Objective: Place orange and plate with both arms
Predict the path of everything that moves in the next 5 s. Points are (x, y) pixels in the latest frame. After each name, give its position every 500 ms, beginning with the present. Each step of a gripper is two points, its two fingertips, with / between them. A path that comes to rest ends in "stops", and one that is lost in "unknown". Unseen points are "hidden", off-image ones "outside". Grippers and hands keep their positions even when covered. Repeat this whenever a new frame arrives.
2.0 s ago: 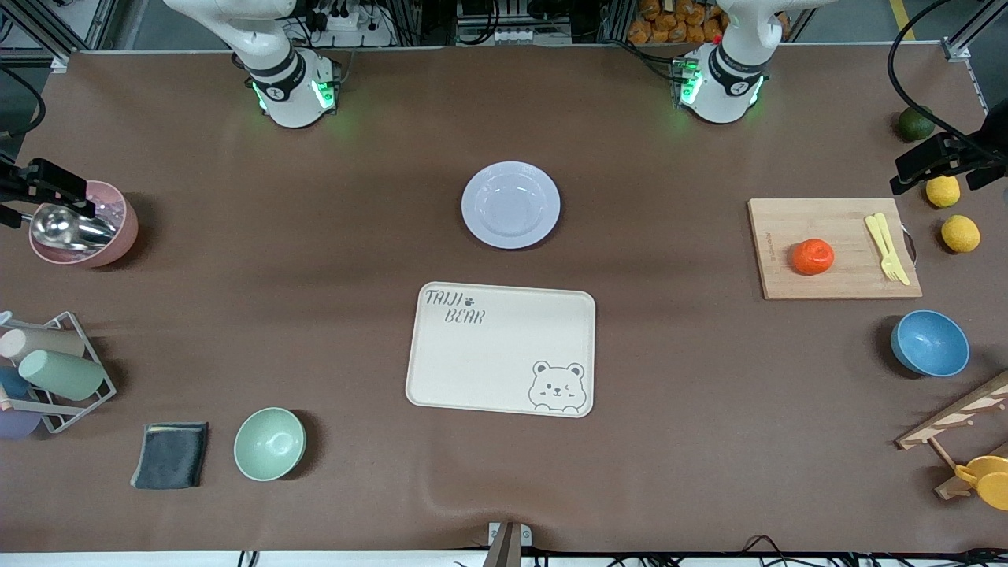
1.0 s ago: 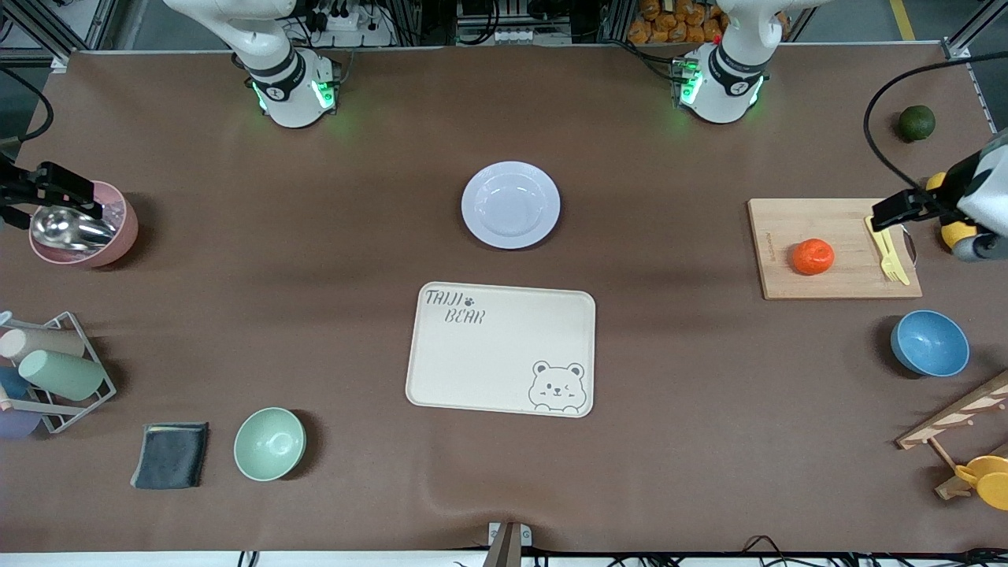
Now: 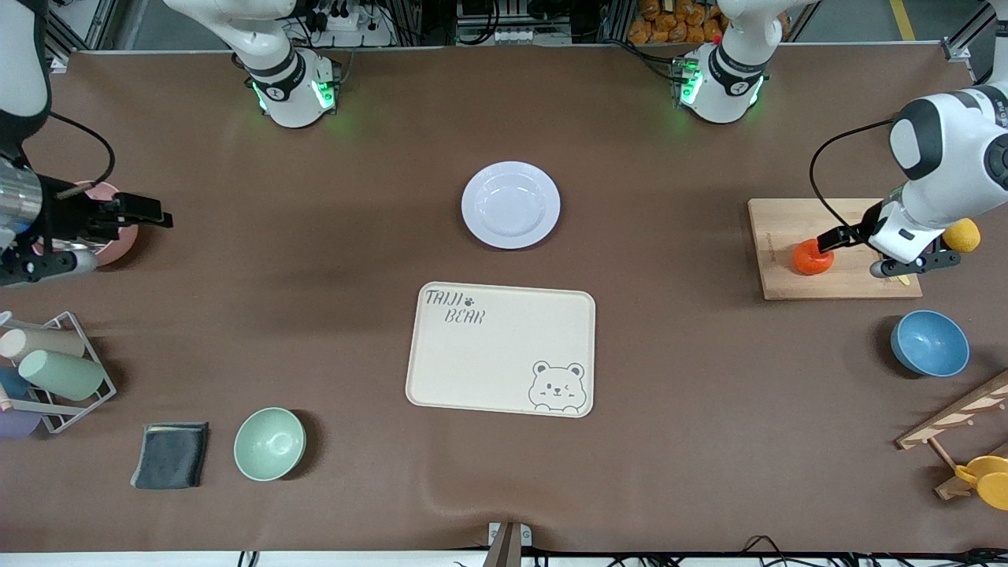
orange: (813, 257) (813, 257) (812, 257) (809, 257) (806, 258) (775, 267) (739, 273) hidden hidden hidden hidden
robot's left gripper: (824, 250)/(868, 242) (809, 256)/(849, 248) (799, 260)/(838, 252) (793, 262)/(831, 255) (794, 262)/(823, 257) (771, 274)/(802, 273) (672, 261)/(705, 260) (578, 226)/(609, 220) (515, 207)/(543, 198) (502, 205)/(529, 195) (496, 206)/(525, 196)
robot's right gripper: (119, 233)/(168, 221) (166, 240)/(204, 229) (216, 242)/(242, 235) (254, 243)/(271, 239) (288, 240)/(298, 236) (322, 244)/(329, 240) (355, 245)/(364, 241) (377, 246)/(386, 242) (398, 243)/(409, 239) (412, 244)/(423, 238) (440, 240)/(452, 233)

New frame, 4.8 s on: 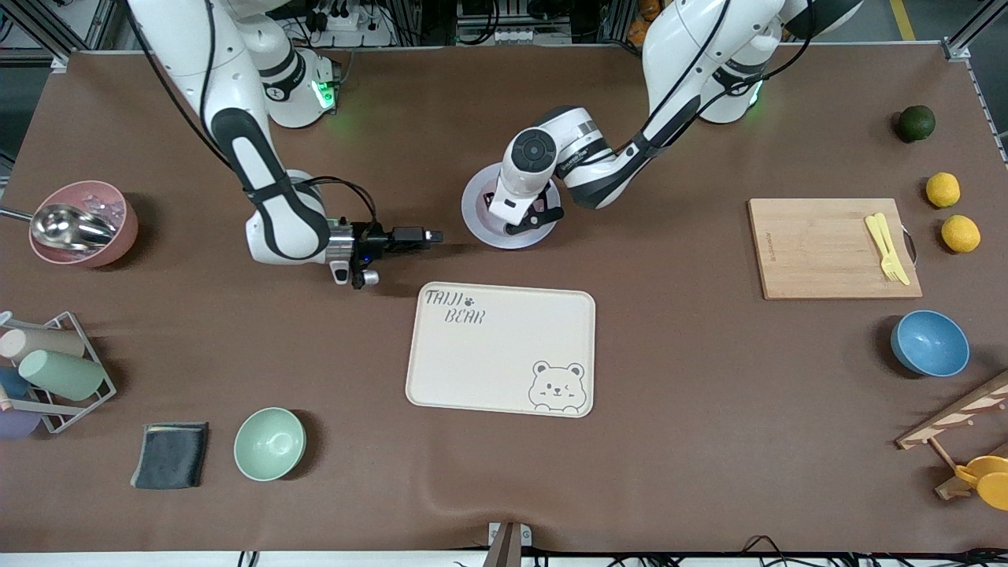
orange: hidden hidden (509, 198) (510, 198) (511, 198) (512, 198) (513, 198) (519, 202) (528, 209) (538, 216) (531, 238)
white plate: (510, 205) (510, 205) (510, 205) (510, 205) (511, 205) (512, 204) (513, 203) (517, 203) (524, 204) (531, 205) (523, 222)
robot's left gripper: (498, 206)/(525, 197) (491, 212)/(527, 200) (525, 239)/(566, 220) (628, 300)/(673, 277) (728, 306)/(780, 287) (826, 246)/(890, 239) (890, 189)/(959, 182) (898, 161)/(968, 154) (894, 159)/(963, 152) (899, 154)/(969, 147) (900, 154)/(969, 147)
robot's right gripper: (430, 243)/(441, 236) (449, 235)/(462, 228) (451, 234)/(464, 226) (459, 228)/(472, 220) (462, 224)/(475, 216) (466, 222)/(479, 215) (476, 218)/(486, 212) (484, 217)/(485, 216) (491, 216)/(492, 215) (499, 212)/(501, 211) (485, 233)/(486, 232)

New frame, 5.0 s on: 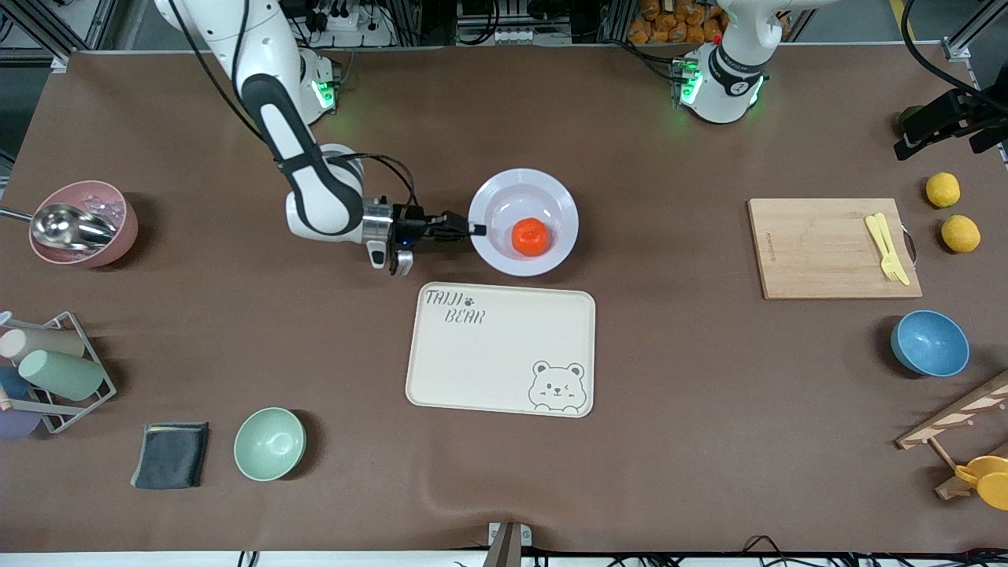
orange: (531, 238) (517, 288) (512, 337) (508, 354) stops
white plate: (523, 222) (512, 271) (510, 320) (507, 337) stops
robot's right gripper: (485, 232)/(486, 231) (471, 274)/(472, 273) (470, 320)/(471, 319) (465, 338)/(466, 338) (467, 336)/(469, 336) (461, 338)/(468, 337) (447, 338)/(461, 338) (434, 336)/(451, 339) (390, 327)/(410, 331) (299, 307)/(325, 304) (190, 295)/(229, 285)

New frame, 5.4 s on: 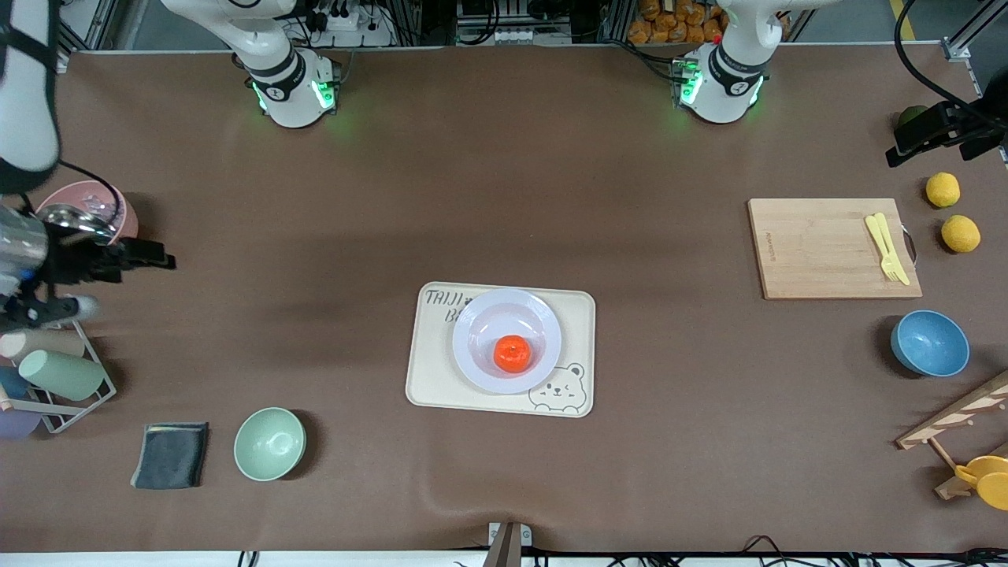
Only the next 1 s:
robot's left gripper: (891, 161)/(959, 154) (897, 164)/(967, 156) (883, 186)/(950, 179)
robot's right gripper: (124, 276)/(173, 264) (54, 214)/(112, 202) (44, 201)/(108, 195)

